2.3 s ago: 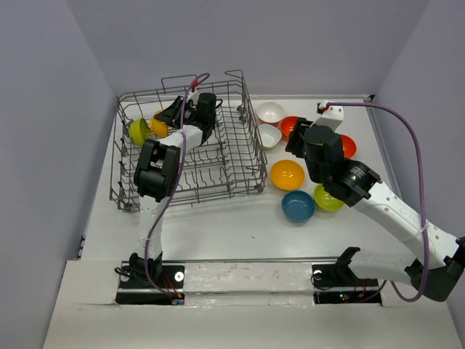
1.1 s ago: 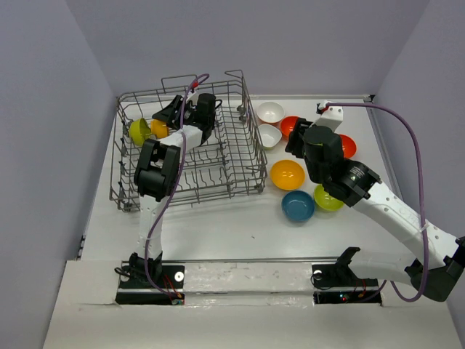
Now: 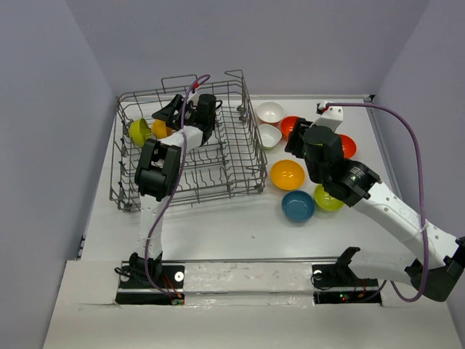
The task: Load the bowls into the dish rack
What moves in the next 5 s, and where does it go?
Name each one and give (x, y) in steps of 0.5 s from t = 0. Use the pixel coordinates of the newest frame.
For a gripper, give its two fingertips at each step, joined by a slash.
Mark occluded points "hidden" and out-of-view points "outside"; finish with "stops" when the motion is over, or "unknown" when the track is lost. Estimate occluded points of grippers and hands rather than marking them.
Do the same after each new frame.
robot's left gripper: (153, 115)/(160, 122) (154, 116)/(161, 123) (153, 116)/(162, 123) (153, 115)/(162, 123) (154, 115)/(163, 123) (155, 116)/(164, 125) (156, 116)/(166, 125) (158, 115)/(168, 123) (161, 114)/(171, 123) (162, 114)/(172, 123) (162, 110)/(174, 119)

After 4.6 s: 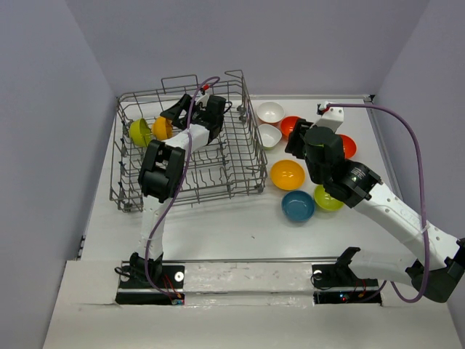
robot's left gripper: (162, 114)/(172, 123) (165, 106)/(177, 114) (168, 90)/(188, 94) (147, 108)/(178, 107) (146, 122)/(177, 120) (151, 127)/(182, 126) (153, 128)/(184, 126) (154, 131)/(184, 129) stops
robot's right gripper: (291, 133)/(307, 135) (291, 133)/(307, 135) (290, 128)/(307, 131) (292, 119)/(309, 123) (317, 102)/(332, 109) (318, 98)/(331, 105) (299, 96)/(311, 100) (289, 98)/(300, 101) stops

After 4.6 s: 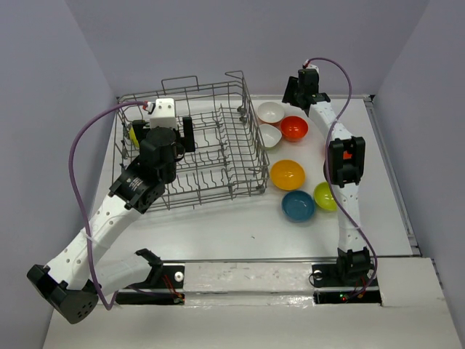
orange bowl with white inside: (270, 113) (270, 113) (270, 113) (271, 113) (272, 113) (274, 112) (280, 99) (292, 82) (309, 78) (301, 85) (258, 104)
robot's left gripper: (155, 131)/(185, 129) (157, 132)/(186, 131) (156, 132)/(186, 130) (156, 132)/(185, 130) (157, 133)/(186, 132) (157, 133)/(186, 132) (157, 133)/(186, 132) (157, 133)/(186, 132) (159, 134)/(187, 133) (167, 123)/(195, 122) (175, 101)/(204, 99)
robot's right gripper: (285, 99)/(297, 101) (285, 98)/(297, 100) (281, 102)/(293, 103) (278, 111)/(290, 112) (284, 112)/(288, 113) (288, 111)/(289, 111) (296, 99)/(296, 99) (309, 85)/(309, 85) (325, 78)/(325, 78) (322, 86)/(322, 86) (275, 98)/(275, 98)

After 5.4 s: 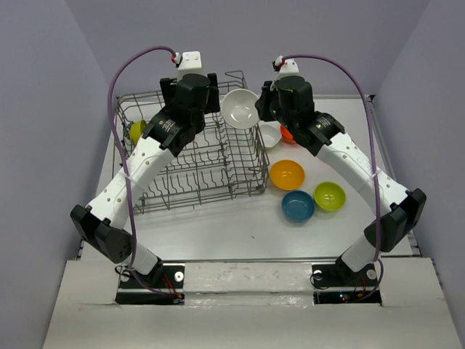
orange bowl with white inside: (240, 109) (236, 106) (232, 105) (229, 103) (225, 103) (220, 104) hidden (169, 96) (171, 104) (177, 110) (178, 111)
robot's left gripper: (180, 98)/(208, 96) (187, 99)/(215, 96) (197, 100)/(220, 98) (205, 102)/(218, 101) (209, 101)/(211, 101) (201, 102)/(203, 101) (173, 84)/(175, 84) (161, 92)/(162, 92) (162, 99)/(163, 99) (169, 103)/(170, 104) (169, 103)/(170, 103)
robot's right gripper: (258, 102)/(258, 102) (252, 100)/(252, 100) (246, 99)/(247, 99) (243, 96)/(244, 96) (241, 97)/(241, 97) (235, 92)/(245, 90) (283, 89)/(295, 89) (301, 123)/(313, 124) (305, 130)/(317, 130) stops

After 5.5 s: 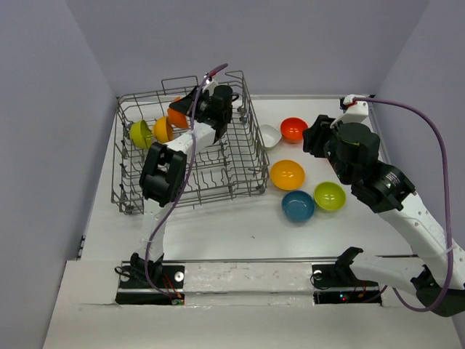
orange bowl with white inside: (179, 113) (180, 115) (181, 117) (183, 119) (184, 122) (185, 125) stops
robot's left gripper: (171, 106)/(172, 107) (173, 110)/(174, 110) (174, 110)/(174, 111) (175, 112)/(175, 112) (176, 114)/(178, 116) (176, 115)/(180, 118) (175, 114)/(181, 118) (175, 113)/(181, 119) (174, 113)/(182, 119) (176, 112)/(184, 118) (177, 113)/(185, 119)

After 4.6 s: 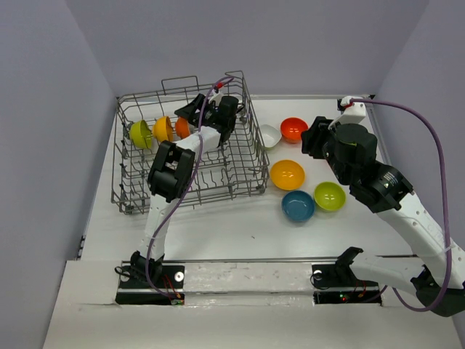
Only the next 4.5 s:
robot's left gripper: (176, 112)/(184, 118) (177, 113)/(186, 119) (176, 112)/(186, 118) (178, 107)/(189, 113) (181, 104)/(194, 109) (167, 91)/(188, 91) (157, 121)/(180, 119) (154, 123)/(178, 120) (157, 124)/(180, 122) (157, 125)/(181, 123)
robot's right gripper: (303, 132)/(316, 133) (302, 132)/(315, 133) (301, 132)/(314, 133) (301, 132)/(314, 133) (300, 132)/(313, 133) (300, 115)/(315, 117) (314, 99)/(326, 104) (308, 99)/(318, 104) (310, 122)/(320, 126) (312, 124)/(322, 128)

